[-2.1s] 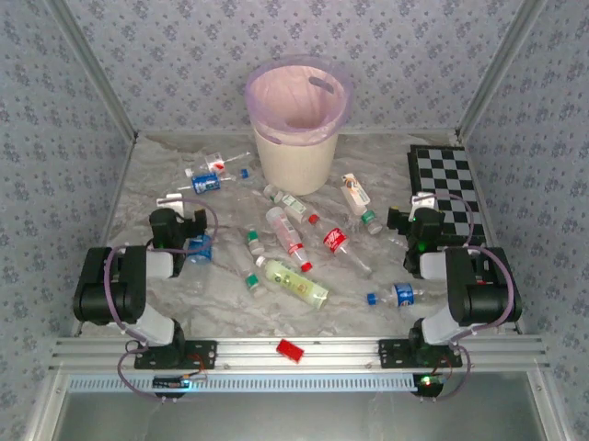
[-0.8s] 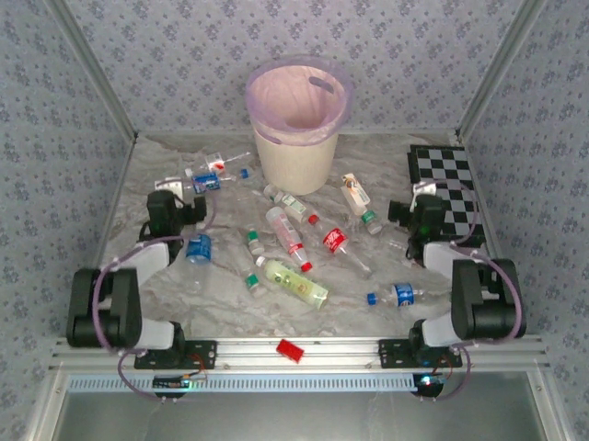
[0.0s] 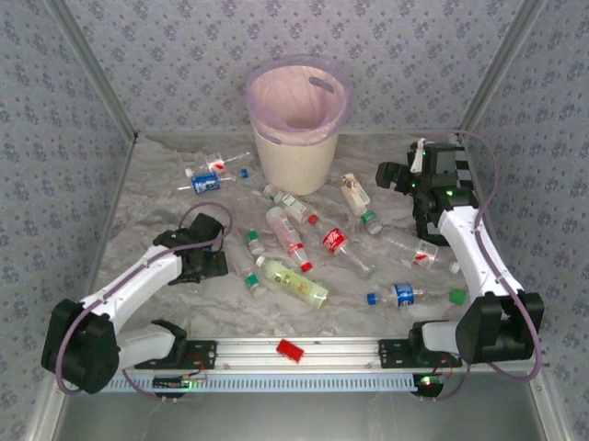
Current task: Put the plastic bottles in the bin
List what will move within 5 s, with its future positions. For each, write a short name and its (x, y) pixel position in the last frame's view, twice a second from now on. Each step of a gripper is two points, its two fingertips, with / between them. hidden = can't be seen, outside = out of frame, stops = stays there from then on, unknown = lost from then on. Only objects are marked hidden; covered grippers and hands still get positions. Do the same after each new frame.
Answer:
blue-label bottle with white cap: (198, 258) (196, 258) (188, 227) (195, 134) (240, 66) (274, 55) (296, 77) hidden hidden hidden hidden
robot's left gripper: (180, 269)/(214, 263) (185, 270)/(205, 264) (177, 252)/(195, 246) (183, 162)/(200, 159) (225, 85)/(240, 83) (275, 77)/(288, 77) (275, 89)/(298, 92) (248, 83)/(267, 83) (228, 94)/(235, 90) (238, 94)/(245, 89) (242, 98)/(245, 96)
robot's right gripper: (384, 171)/(417, 177) (378, 177)/(409, 184) (367, 176)/(394, 182) (366, 178)/(394, 183) (371, 192)/(400, 200) (379, 197)/(409, 205) (380, 199)/(410, 207) stops

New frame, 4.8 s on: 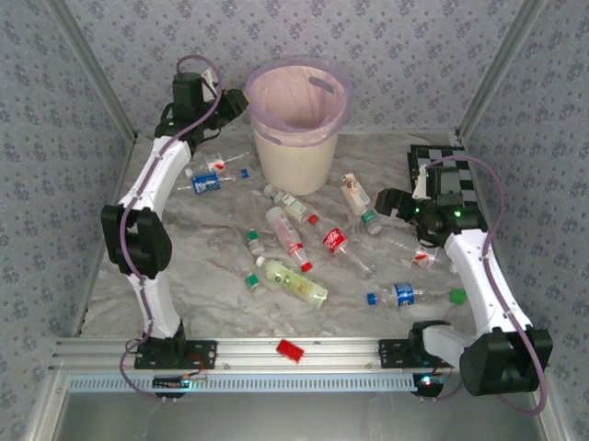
tea bottle with white and green label: (360, 202) (360, 202) (360, 202) (360, 202) (360, 202) (362, 201) (385, 168) (365, 100) (320, 84) hidden hidden
robot's left gripper: (240, 98)/(246, 94) (244, 96)/(244, 96) (244, 104)/(245, 104) (246, 116)/(247, 116) (217, 117)/(240, 108) (200, 194)/(227, 186) (208, 220)/(233, 210) (222, 231)/(243, 225) (224, 237)/(240, 233) (220, 238)/(238, 233) (218, 240)/(243, 233)
robot's right gripper: (382, 201)/(413, 210) (382, 201)/(413, 210) (383, 202)/(414, 210) (382, 208)/(412, 216) (359, 202)/(380, 204) (353, 189)/(367, 190) (380, 167)/(394, 170) (378, 84)/(391, 86) (312, 68)/(322, 69) (290, 106)/(301, 105) (285, 110)/(314, 105)

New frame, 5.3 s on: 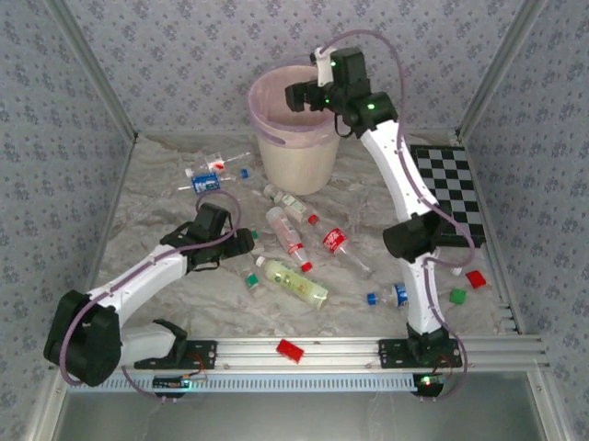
clear bottle with green band: (244, 269) (243, 269) (242, 264) (230, 224) (224, 155) (262, 79) (283, 88) hidden hidden hidden hidden
robot's left gripper: (219, 244)/(246, 237) (226, 258)/(250, 251) (236, 253)/(249, 249) (230, 237)/(244, 234) (210, 141)/(226, 140) (256, 57)/(273, 58) (277, 80)/(292, 80) (285, 108)/(299, 110) (281, 107)/(309, 112) (280, 89)/(309, 95) (238, 89)/(272, 101)
robot's right gripper: (292, 90)/(325, 82) (326, 111)/(361, 103) (381, 177)/(411, 185) (371, 199)/(398, 210) (358, 198)/(382, 207) (354, 212)/(380, 220) (359, 216)/(386, 221) (359, 216)/(386, 221) (360, 217)/(388, 221) (364, 219)/(395, 221) (409, 227)/(442, 243)

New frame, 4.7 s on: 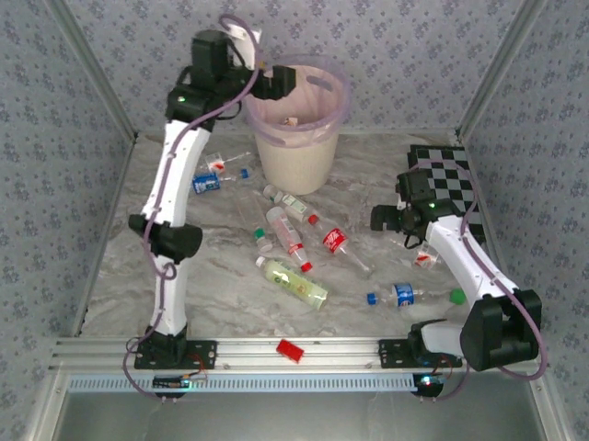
clear bottle with red and white label: (420, 253) (420, 253) (417, 250) (410, 243) (404, 236) (374, 203) (365, 198) (370, 203) (376, 186) (363, 119) (326, 71)
robot's left gripper: (261, 62)/(293, 70) (238, 141)/(268, 150) (221, 206)/(250, 204) (206, 221)/(233, 212) (206, 220)/(233, 208) (206, 221)/(232, 208) (204, 227)/(230, 214) (202, 229)/(228, 216) (203, 230)/(229, 217) (207, 228)/(232, 214) (217, 234)/(240, 220)
robot's right gripper: (379, 221)/(414, 223) (424, 231)/(446, 260) (419, 227)/(420, 259) (407, 230)/(408, 256) (408, 214)/(415, 236) (404, 194)/(419, 218) (352, 188)/(377, 207) (354, 196)/(374, 210) (378, 188)/(390, 196) (380, 138)/(392, 145) (321, 62)/(333, 65)

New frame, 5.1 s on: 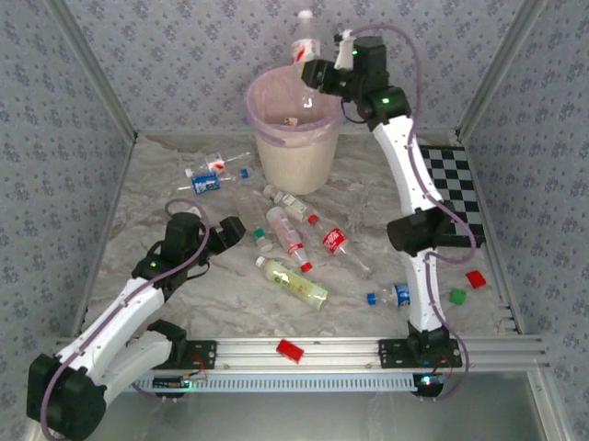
clear bottle with red and white label: (306, 66) (300, 92) (298, 123) (298, 130) stops
Pepsi bottle with blue cap: (405, 295) (405, 295) (405, 295) (405, 295) (405, 295) (405, 295) (405, 294) (405, 291) (399, 271) (375, 203) (351, 135)
robot's left gripper: (215, 234)/(238, 220) (212, 237)/(235, 223) (213, 238)/(237, 223) (217, 237)/(242, 223) (225, 233)/(251, 222) (234, 234)/(260, 223) (238, 232)/(262, 221) (234, 228)/(259, 217) (233, 231)/(257, 219) (229, 232)/(254, 219) (233, 239)/(257, 223)
robot's right gripper: (305, 68)/(317, 71) (294, 101)/(312, 101) (282, 107)/(311, 102) (286, 98)/(317, 92) (355, 132)/(385, 148) (417, 225)/(433, 257) (397, 281)/(414, 313) (393, 281)/(407, 306) (401, 274)/(411, 290) (413, 211)/(423, 222) (372, 99)/(385, 104)

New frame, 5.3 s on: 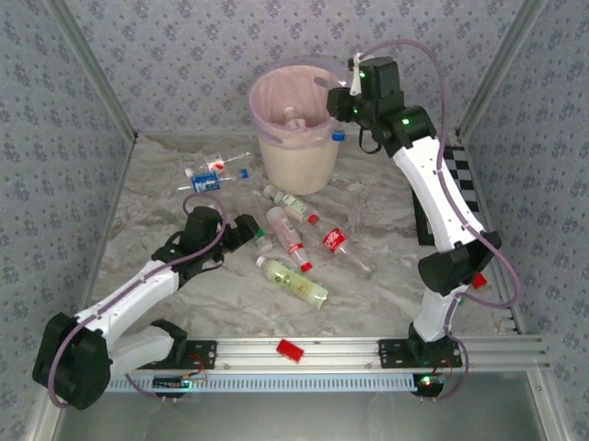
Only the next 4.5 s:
Pepsi bottle with blue cap: (339, 99) (319, 103) (300, 107) (296, 112) hidden hidden hidden hidden hidden hidden
Coca-Cola bottle with red cap: (342, 248) (342, 248) (342, 248) (342, 248) (342, 248) (342, 248) (343, 249) (348, 247) (357, 177) (358, 67)
robot's left gripper: (230, 237)/(253, 221) (227, 242)/(249, 226) (227, 246)/(250, 229) (230, 247)/(254, 230) (235, 228)/(261, 213) (240, 231)/(265, 217) (249, 229)/(272, 216) (247, 234)/(271, 221) stops
robot's right gripper: (335, 96)/(348, 96) (306, 87)/(317, 86) (292, 102)/(303, 100) (283, 104)/(314, 95) (307, 77)/(345, 68) (370, 174)/(402, 178) (330, 254)/(354, 245) (338, 251)/(353, 245) (364, 210)/(381, 207) (346, 73)/(362, 70)

